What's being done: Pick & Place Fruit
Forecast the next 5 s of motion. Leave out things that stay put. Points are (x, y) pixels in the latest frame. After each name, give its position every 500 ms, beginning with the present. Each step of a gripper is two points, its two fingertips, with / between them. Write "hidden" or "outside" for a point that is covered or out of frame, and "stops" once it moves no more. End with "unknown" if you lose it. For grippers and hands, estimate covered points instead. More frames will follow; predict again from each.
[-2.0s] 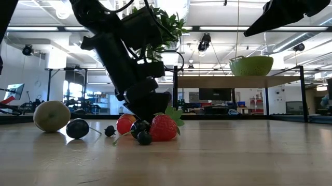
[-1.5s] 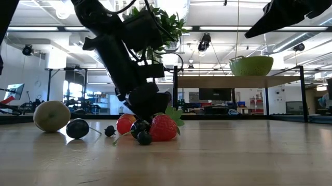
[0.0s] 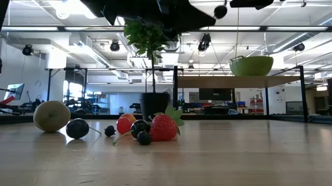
dark cherry: (220, 12) (226, 8) (230, 5) (230, 5) (235, 11) (242, 18) (246, 34) (248, 47) (248, 53) hidden hidden
robot's left gripper: (210, 22)/(210, 22) (224, 15)/(224, 15) (226, 12)/(226, 12) (226, 12)/(226, 12) (221, 25)/(224, 21) (218, 34)/(222, 29) (217, 36)/(221, 31) (217, 36)/(221, 31) (217, 36)/(221, 31) (215, 40)/(219, 36) (195, 58)/(192, 56)
robot's right gripper: (238, 0)/(230, 6) (233, 2)/(226, 8) (231, 4)/(227, 7) (231, 4)/(228, 7) (230, 0)/(229, 3) (239, 22)/(241, 22) (245, 40)/(248, 40) (244, 51)/(247, 51) (243, 53)/(248, 52) (232, 36)/(238, 39) (228, 14)/(229, 18)

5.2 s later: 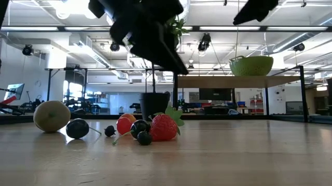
robot's left gripper: (185, 68)/(178, 68) (170, 85)/(165, 86) (167, 103)/(162, 105) (167, 121)/(162, 125) (166, 125)/(164, 127) (169, 119)/(169, 120) (216, 71)/(217, 67) outside outside outside outside
robot's right gripper: (234, 21)/(233, 24) (236, 49)/(235, 50) (236, 52)/(235, 53) (235, 52)/(235, 53) (236, 53)/(235, 54) (230, 27)/(227, 28) (237, 21)/(236, 21) (243, 24)/(240, 26) outside outside outside

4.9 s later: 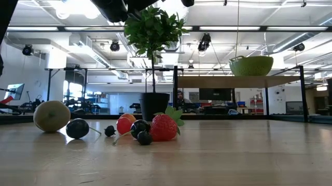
small red cherry: hidden hidden hidden hidden (234, 25) (237, 31) (242, 42) (246, 51) hidden hidden hidden
robot's left gripper: outside outside outside outside outside (207, 11)/(216, 7) (207, 19)/(216, 16) stops
robot's right gripper: outside outside outside (224, 3)/(224, 3) (238, 21)/(238, 21) (250, 49)/(250, 49) (254, 54)/(254, 54) (257, 53)/(258, 53) (251, 48)/(255, 47) (231, 28)/(234, 29) (222, 12)/(223, 13)

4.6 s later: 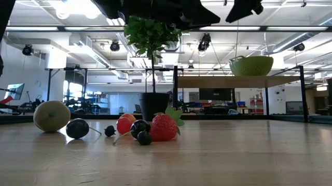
robot's left gripper: (207, 21)/(215, 18) (207, 21)/(215, 18) (207, 24)/(215, 19) (179, 46)/(180, 43) (143, 58)/(144, 52) (133, 65)/(136, 60) (127, 66)/(136, 60) (125, 78)/(135, 73) (124, 102)/(134, 102) (124, 116)/(134, 119) (125, 118)/(130, 120)
robot's right gripper: (226, 23)/(229, 23) (220, 10)/(221, 11) (230, 20)/(230, 20) (247, 44)/(247, 44) (247, 41)/(247, 41) (247, 41)/(247, 41) (247, 41)/(246, 41) (247, 42)/(247, 42) (247, 44)/(247, 44) (248, 46)/(248, 46) (248, 46)/(248, 46)

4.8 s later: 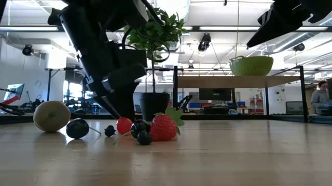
small orange fruit: hidden hidden (188, 57) (201, 25) hidden hidden hidden hidden hidden hidden hidden
robot's left gripper: (125, 116)/(133, 119) (125, 118)/(129, 120) (153, 89)/(157, 88) (201, 18)/(205, 15) outside outside outside outside outside outside outside
robot's right gripper: (248, 46)/(248, 46) (248, 46)/(248, 46) (240, 39)/(240, 39) (238, 27)/(238, 27) (231, 0)/(227, 9) (222, 1)/(219, 9) outside/(217, 5) outside/(215, 6) outside/(214, 3) outside outside

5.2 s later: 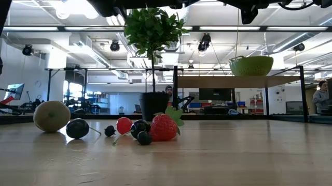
small orange fruit: hidden (228, 1) (239, 26) (250, 51) hidden hidden hidden hidden hidden hidden hidden
robot's left gripper: outside (208, 11)/(216, 8) (207, 23)/(216, 13) (205, 31)/(214, 21) (205, 32)/(213, 22) (205, 32)/(213, 22) (205, 34)/(213, 25) (195, 45)/(197, 38) (153, 66)/(145, 56) (140, 84)/(136, 76) (130, 118)/(128, 119)
robot's right gripper: outside (226, 7)/(226, 7) (246, 34)/(246, 34) (257, 53)/(257, 53) (263, 61)/(263, 60) (261, 60)/(264, 59) (251, 35)/(253, 35) (252, 26)/(252, 26) (256, 52)/(256, 52) (252, 56)/(251, 57) (251, 57)/(251, 57)

